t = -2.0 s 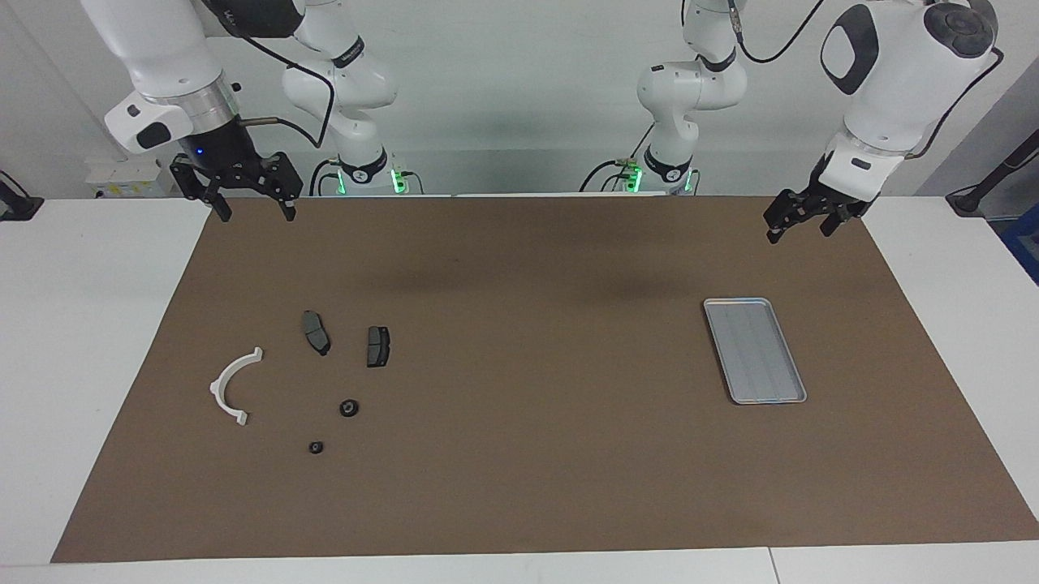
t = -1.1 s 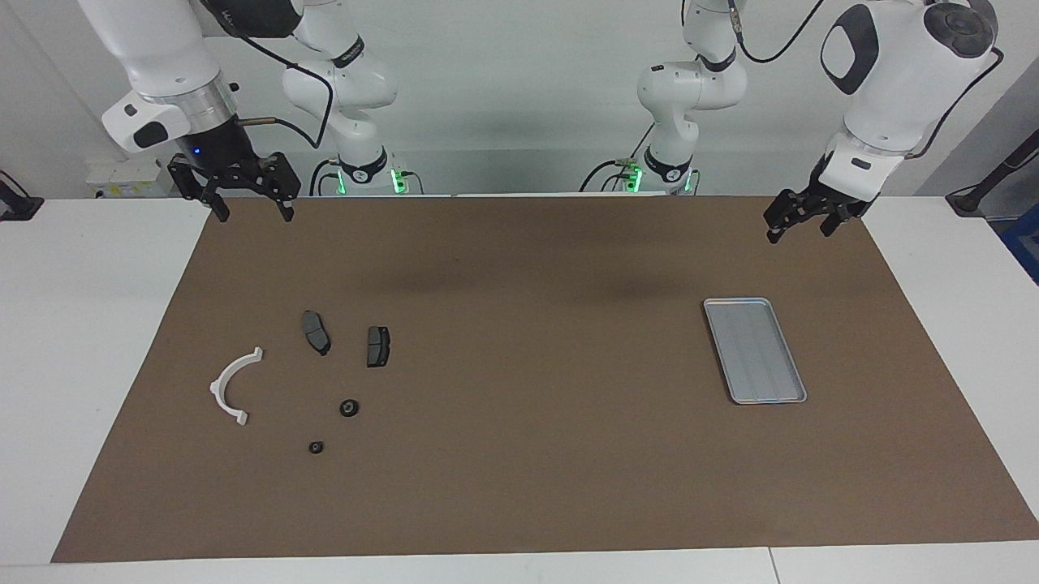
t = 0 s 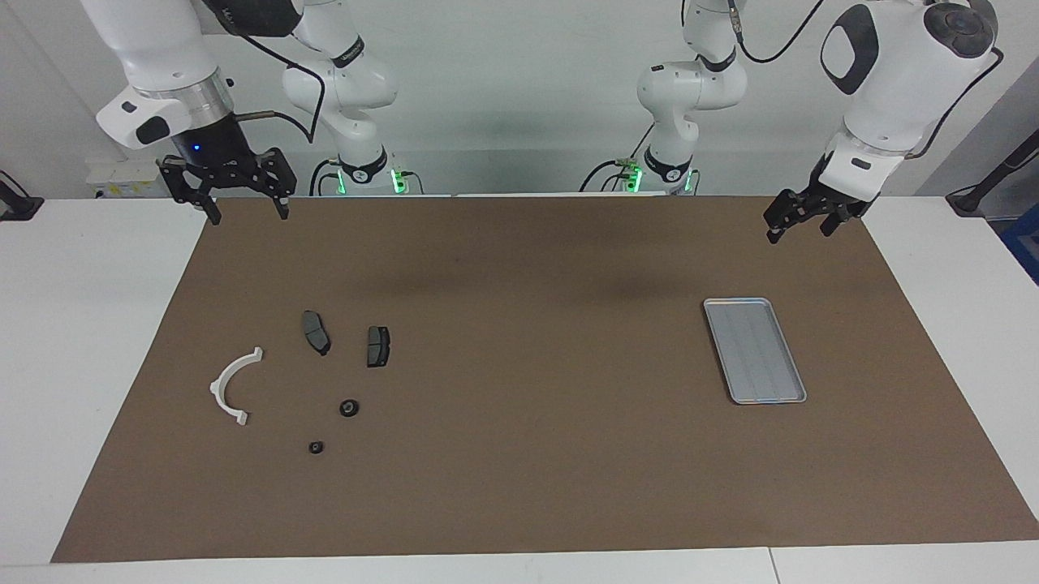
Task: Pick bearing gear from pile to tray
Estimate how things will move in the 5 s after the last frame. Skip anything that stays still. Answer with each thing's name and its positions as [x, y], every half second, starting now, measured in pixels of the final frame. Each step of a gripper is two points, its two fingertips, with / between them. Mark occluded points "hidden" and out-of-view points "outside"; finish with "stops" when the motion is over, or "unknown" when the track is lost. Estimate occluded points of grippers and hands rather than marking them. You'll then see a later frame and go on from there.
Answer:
robot's right gripper: [219, 220]/[282, 215] [231, 220]/[291, 215] [253, 273]/[310, 269] [293, 327]/[345, 328] [314, 360]/[357, 363] [319, 374]/[361, 378] [321, 394]/[363, 398] [326, 400]/[368, 405] [327, 405]/[364, 410] [325, 408]/[359, 412] [328, 412]/[357, 416]

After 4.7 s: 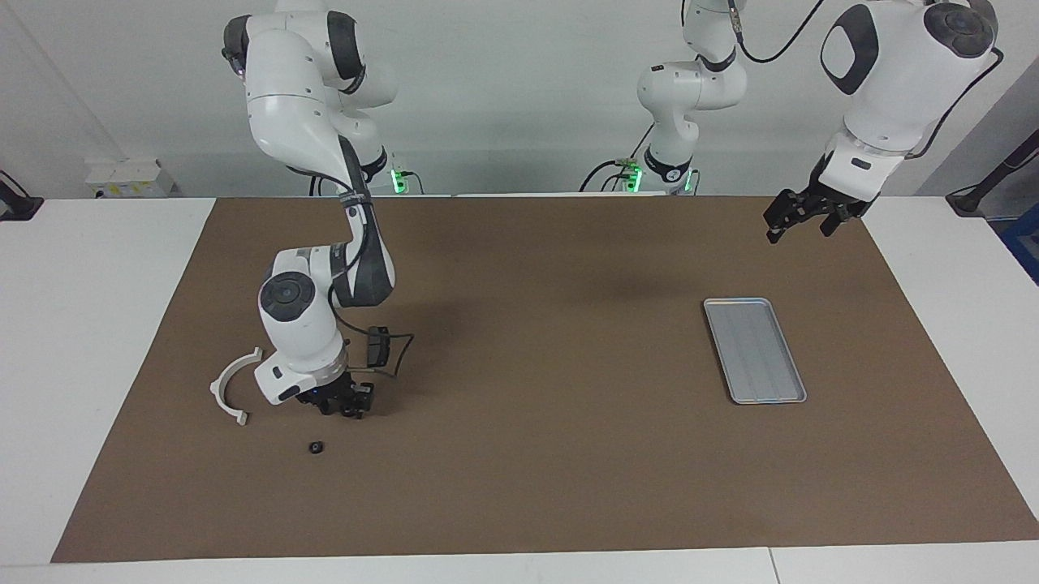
larger black bearing gear: [349, 407] [349, 407] [349, 407] [349, 407] [362, 387] [432, 357] [508, 325] [562, 307] [575, 311] [569, 322] [566, 325]
robot's right gripper: [326, 411]/[358, 415] [334, 412]/[358, 416] [340, 413]/[357, 416] [340, 413]/[357, 415] [337, 393]/[354, 396] [412, 360]/[428, 366] [500, 321]/[516, 329] [555, 300]/[569, 307] [560, 318]/[574, 326] [556, 326]/[570, 333] [557, 327]/[570, 334]

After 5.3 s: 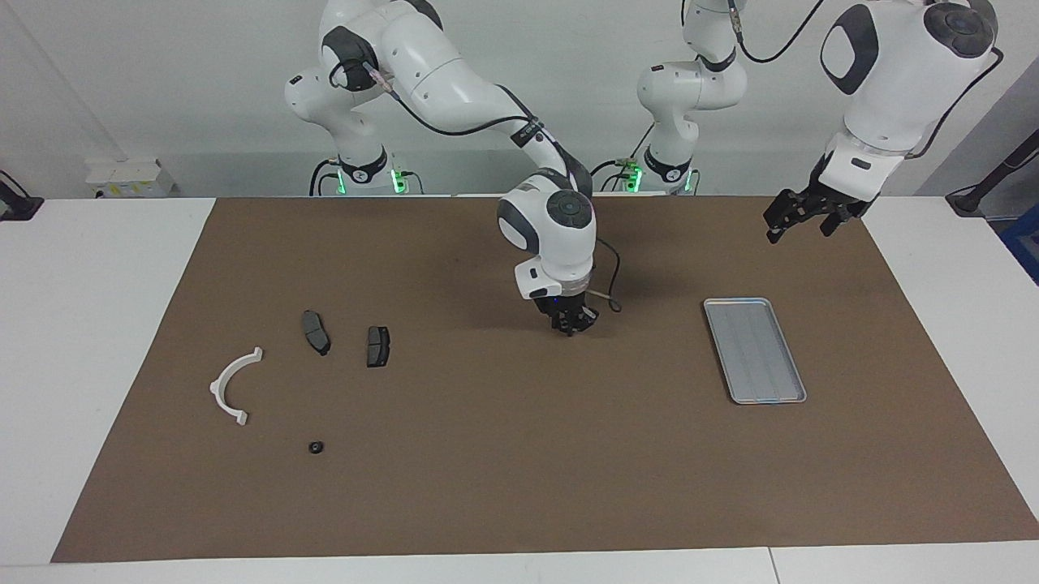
larger black bearing gear: [565, 326] [565, 326] [565, 326] [565, 326] [565, 326] [565, 326] [565, 326] [564, 326] [610, 318] [717, 301] [756, 303]
robot's left gripper: [776, 239]/[825, 231] [774, 239]/[823, 231] [698, 265]/[741, 249] [614, 326]/[651, 306] [557, 341]/[591, 323] [557, 341]/[585, 327] [557, 340]/[584, 325] [560, 336]/[574, 328] [594, 330]/[606, 323] [733, 310]/[747, 305] [747, 320]/[762, 317]
robot's right gripper: [557, 327]/[570, 334] [536, 321]/[573, 340] [477, 334]/[524, 348] [374, 358]/[426, 363] [311, 387]/[363, 388] [282, 412]/[333, 412] [285, 429]/[335, 428] [288, 436]/[337, 435] [285, 441]/[334, 444] [291, 443]/[336, 447] [295, 447]/[330, 450]

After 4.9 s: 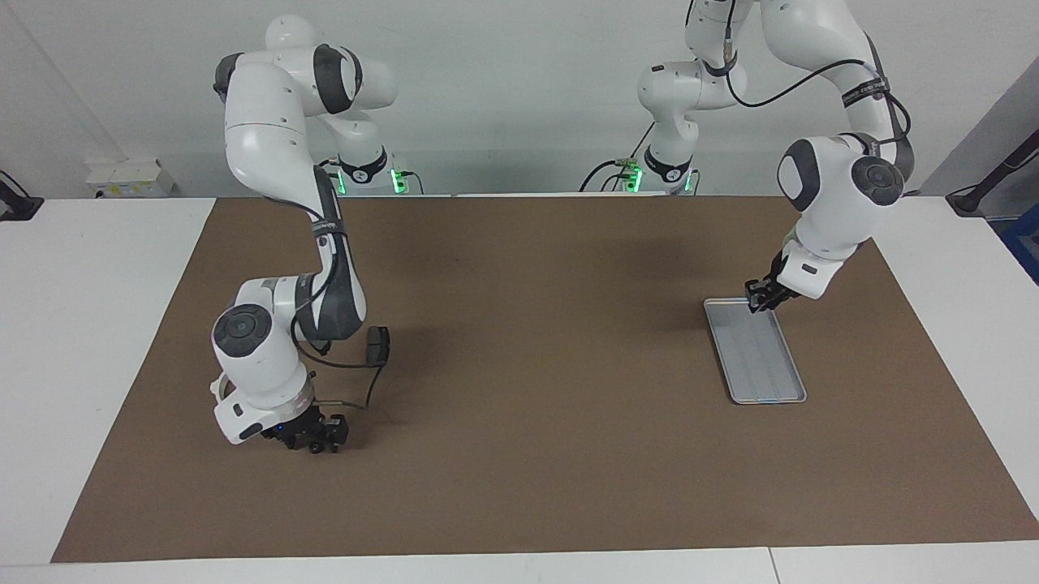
larger black bearing gear: [760, 300] [744, 315] stops
smaller black bearing gear: [317, 446] [317, 446] [317, 445] [318, 443] [327, 429] [422, 370] [522, 323] [569, 311] [577, 324] [572, 332] [569, 335]
robot's left gripper: [754, 317]/[769, 315] [742, 323]/[757, 320] stops
robot's right gripper: [295, 447]/[330, 450] [297, 450]/[328, 452] [305, 452]/[321, 454] [306, 452]/[318, 454] [315, 429]/[328, 431] [416, 364]/[428, 369] [512, 319]/[522, 325] [570, 304]/[579, 311] [573, 320]/[582, 327] [564, 332]/[572, 339] [562, 335]/[570, 341]

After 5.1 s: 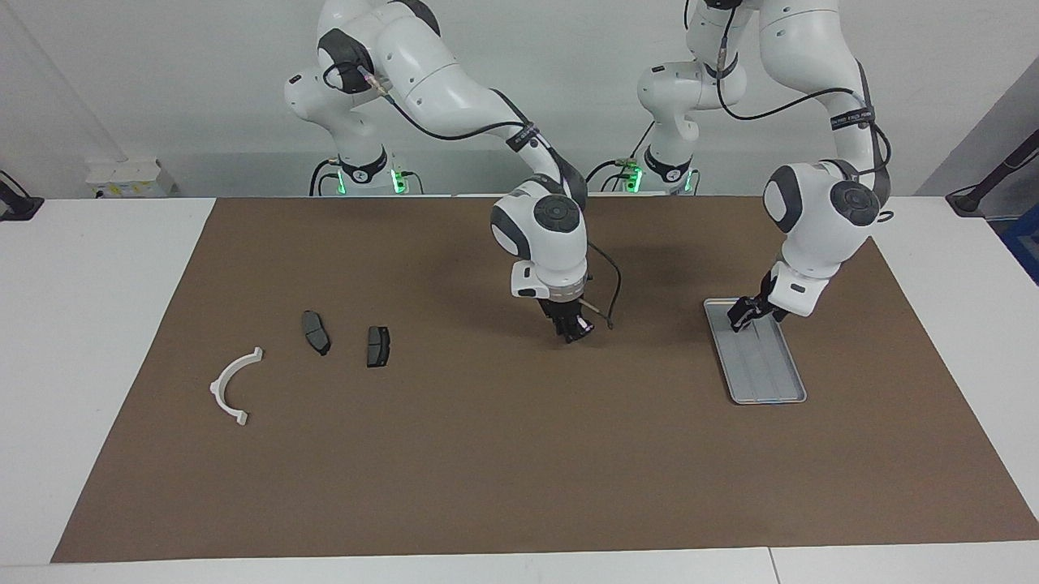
smaller black bearing gear: [568, 336] [568, 336] [568, 336] [568, 336] [568, 336] [566, 335] [574, 334] [646, 331] [738, 340] [753, 353] [754, 359]
robot's left gripper: [739, 329]/[777, 318] [711, 334]/[748, 320] [656, 332]/[687, 317] [586, 340]/[611, 327] [567, 343]/[587, 332] [562, 341]/[580, 331] [568, 340]/[576, 335] [674, 333]/[683, 328] [749, 344]/[759, 341] [756, 358]/[765, 355] [754, 364]/[763, 361]
robot's right gripper: [562, 335]/[570, 341] [549, 325]/[576, 348] [526, 323]/[560, 350] [445, 327]/[493, 343] [335, 339]/[395, 335] [251, 314]/[316, 305] [217, 285]/[287, 274] [211, 279]/[281, 268] [207, 262]/[277, 253] [228, 263]/[292, 254] [224, 240]/[289, 232]

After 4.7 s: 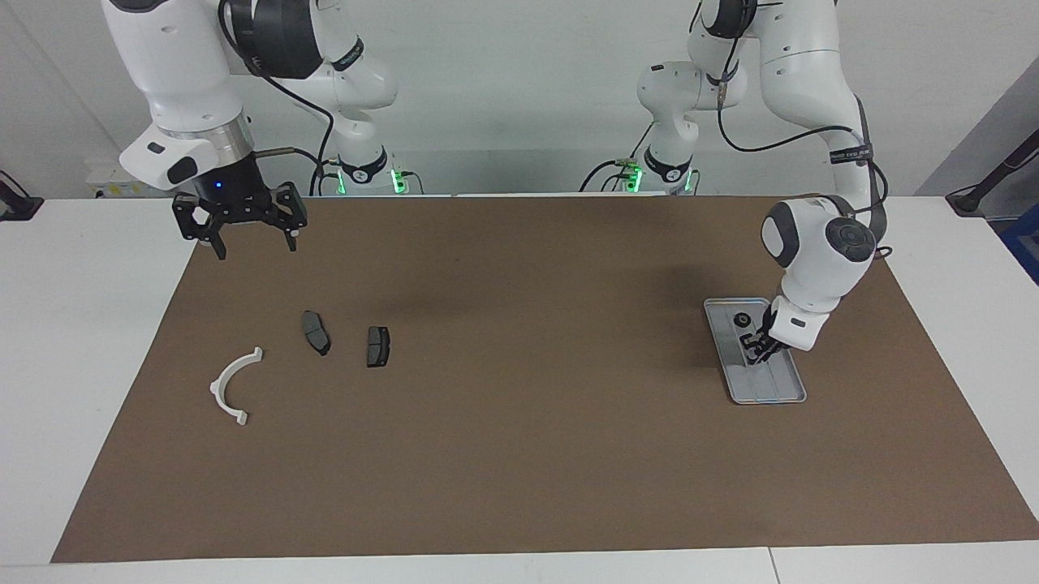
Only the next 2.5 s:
robot's left gripper: [755, 360]/[765, 358] [754, 364]/[764, 361] [763, 353]/[798, 343] [784, 263]/[829, 252] [780, 242]/[826, 232] [778, 243]/[824, 233]
robot's right gripper: [226, 256]/[290, 248] [238, 232]/[299, 226] stops

